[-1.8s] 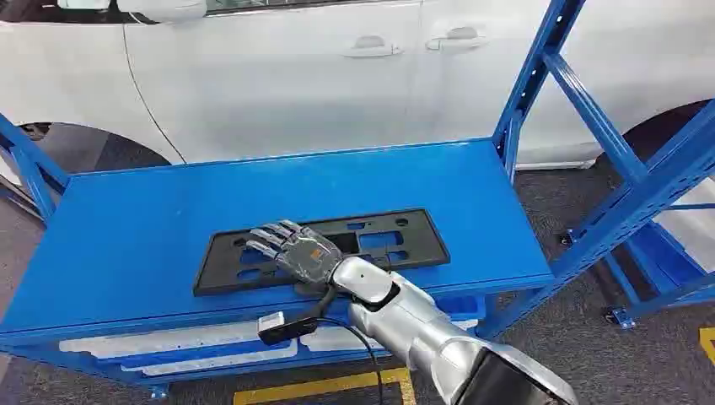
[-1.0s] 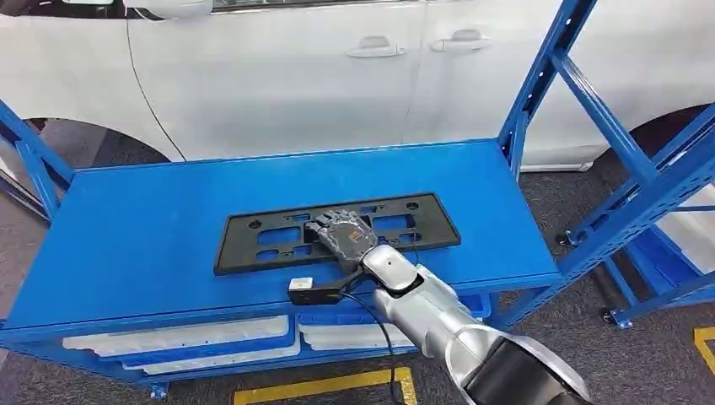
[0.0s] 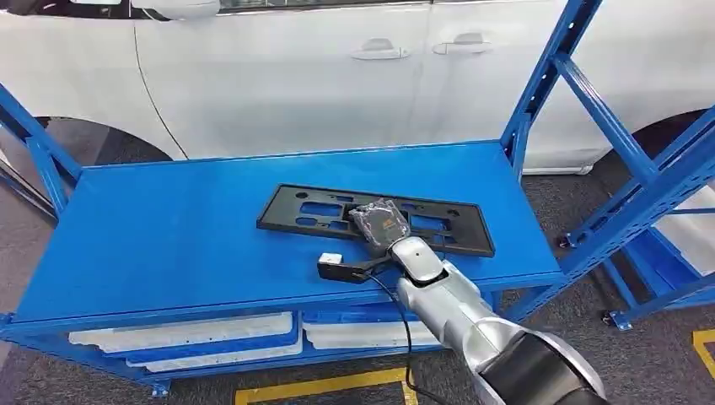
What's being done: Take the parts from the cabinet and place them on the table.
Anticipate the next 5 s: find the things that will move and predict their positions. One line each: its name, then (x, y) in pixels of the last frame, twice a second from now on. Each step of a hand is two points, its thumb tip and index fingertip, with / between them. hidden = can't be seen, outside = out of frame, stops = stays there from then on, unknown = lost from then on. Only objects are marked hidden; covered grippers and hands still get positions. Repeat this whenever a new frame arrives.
black plastic license plate holder: (375, 220) (355, 132) (411, 132) (492, 263) (492, 282) (492, 300) (497, 274) (497, 246) (497, 229) (497, 217) (499, 206)
right robot hand: (357, 233)/(351, 211) (353, 186)/(375, 163) (393, 201)/(430, 179) (475, 336)/(430, 266) (477, 352)/(430, 262) (479, 368)/(430, 257) (475, 352)/(430, 284) (471, 336)/(422, 266) (471, 330)/(408, 271) (465, 321)/(441, 258) (462, 314)/(469, 246)

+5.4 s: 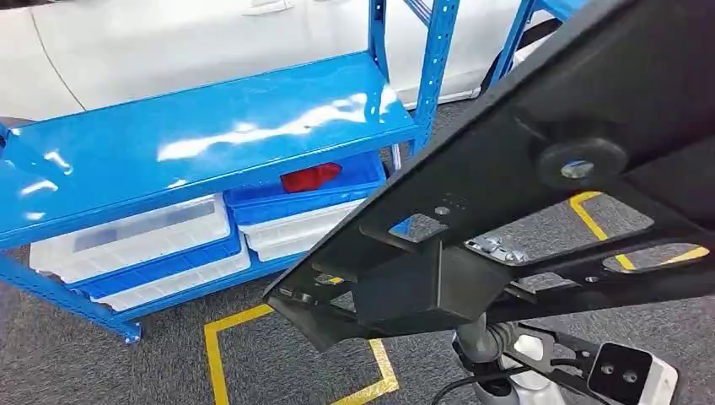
black plastic license plate holder: (508, 204) (530, 200) (538, 190) (529, 186) (520, 182) (510, 177) (500, 172) (491, 160) (483, 131) (454, 139) (425, 137)
right robot hand: (469, 315)/(475, 243) (498, 313)/(514, 241) (512, 302)/(536, 227) (499, 297)/(514, 222) (486, 292)/(493, 217) (474, 288)/(477, 211) (463, 285)/(463, 206) (456, 269)/(459, 195) (463, 223)/(479, 169) (434, 236)/(442, 175) (405, 237)/(407, 175)

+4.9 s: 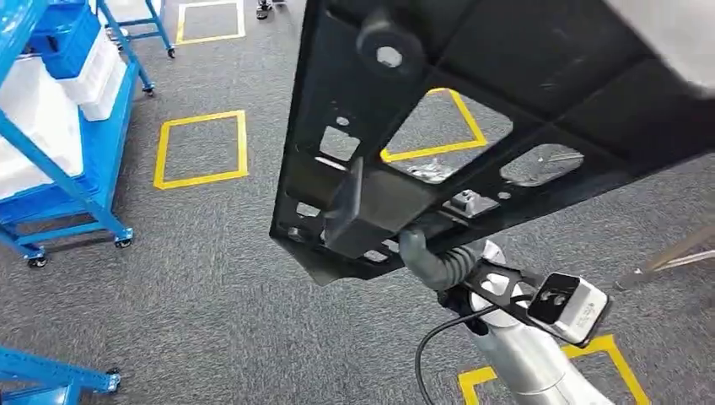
black plastic license plate holder: (430, 136) (405, 139) (401, 144) (400, 146) (399, 140) (398, 135) (398, 140) (398, 146) stops
right robot hand: (411, 234)/(413, 171) (383, 249)/(381, 188) (375, 252)/(374, 192) (372, 250)/(372, 191) (371, 244)/(373, 184) (370, 237)/(374, 177) (371, 243)/(373, 183) (371, 251)/(372, 192) (372, 255)/(370, 197) (370, 256)/(368, 196) (373, 262)/(366, 199)

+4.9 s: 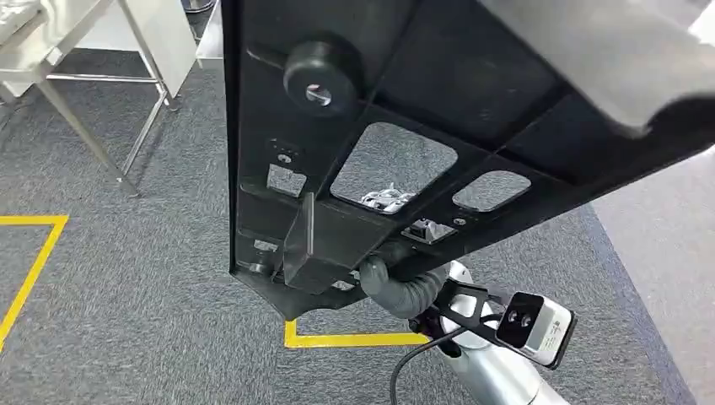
black plastic license plate holder: (397, 148) (402, 149) (416, 151) (425, 151) (431, 151) (437, 145) (442, 139) (445, 139) (452, 144) (460, 149) (467, 154)
right robot hand: (372, 262)/(366, 199) (377, 263)/(370, 198) (385, 264)/(378, 199) (391, 266)/(383, 199) (397, 266)/(388, 199) (400, 262)/(393, 195) (402, 254)/(399, 187) (407, 254)/(408, 190) (414, 258)/(417, 194) (421, 261)/(426, 197) (428, 265)/(436, 200)

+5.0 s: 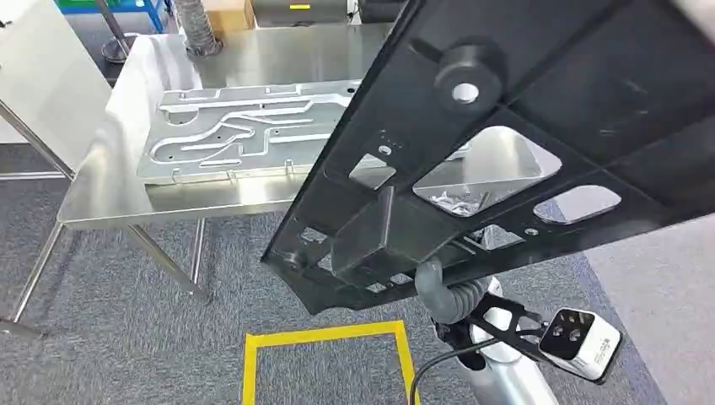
black plastic license plate holder: (467, 154) (467, 170) (494, 190) (511, 160) (511, 95) (420, 125) (328, 154) (326, 236) (332, 237) (329, 235) (337, 228)
right robot hand: (428, 265)/(436, 200) (428, 284)/(430, 216) (454, 297)/(461, 223) (478, 239)/(502, 189) (489, 136)/(534, 132) (403, 154)/(421, 142) (316, 171)/(307, 152) (313, 249)/(299, 234) (317, 249)/(305, 235) (326, 245)/(314, 223) (354, 222)/(335, 180)

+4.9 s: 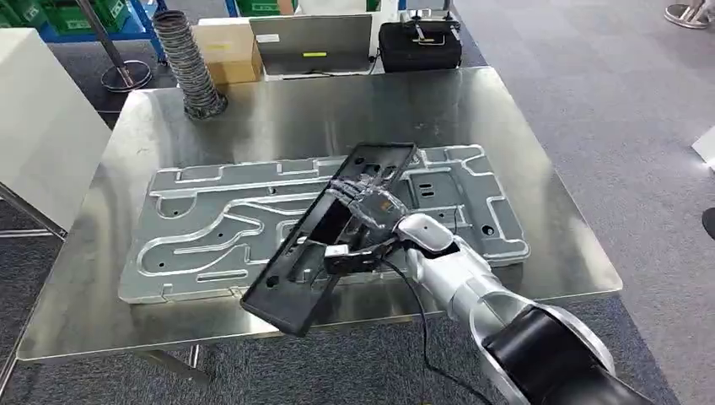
black plastic license plate holder: (333, 233) (354, 210) (362, 210) (366, 212) (365, 216) (363, 207) (361, 188) (359, 169) (356, 145) (348, 121) (343, 98)
right robot hand: (349, 227)/(330, 185) (378, 202)/(357, 160) (406, 181)/(401, 135) (452, 171)/(478, 116) (527, 180)/(605, 103) (570, 223)/(657, 152) (590, 288)/(659, 242) (607, 340)/(660, 313) outside outside outside

